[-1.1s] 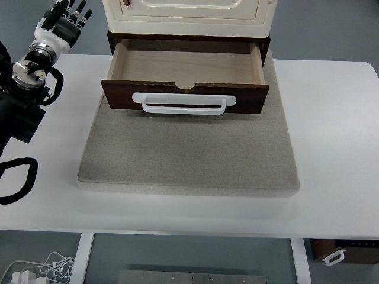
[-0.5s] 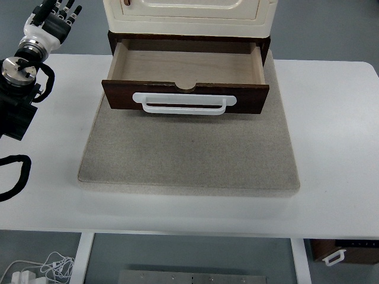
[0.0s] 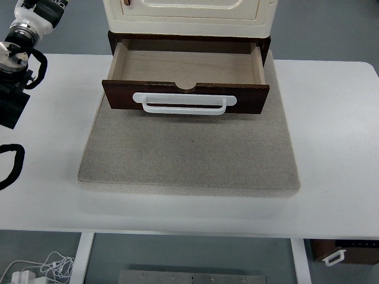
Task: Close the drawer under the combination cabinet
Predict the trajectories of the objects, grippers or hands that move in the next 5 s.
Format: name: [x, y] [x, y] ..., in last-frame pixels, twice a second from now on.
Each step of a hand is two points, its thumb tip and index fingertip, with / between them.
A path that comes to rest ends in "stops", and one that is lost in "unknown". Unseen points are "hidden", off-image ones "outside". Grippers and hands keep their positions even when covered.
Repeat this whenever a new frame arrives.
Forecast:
dark wooden drawer with white handle: [185, 77] [185, 77] [185, 77] [185, 77] [185, 77] [185, 77] [185, 77] [185, 77] [185, 76] [186, 73] [187, 67]
black and white robot hand: outside outside outside outside outside [269, 60]/[325, 24] [231, 176]/[289, 126] [194, 201]/[240, 166] [180, 185]/[217, 154] [180, 163]/[213, 132] [185, 146]/[214, 115]

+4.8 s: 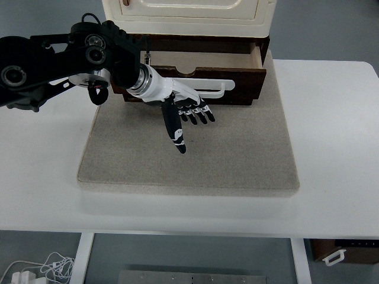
dark wooden drawer with white handle: [187, 69] [187, 64] [188, 59] [188, 57] stops
black and white robot hand: [184, 152]/[214, 121] [188, 138]/[214, 106] [184, 121]/[205, 84] [180, 116]/[199, 82] [180, 108]/[196, 73] [196, 95]/[221, 59] [229, 21]/[255, 9] outside outside outside outside

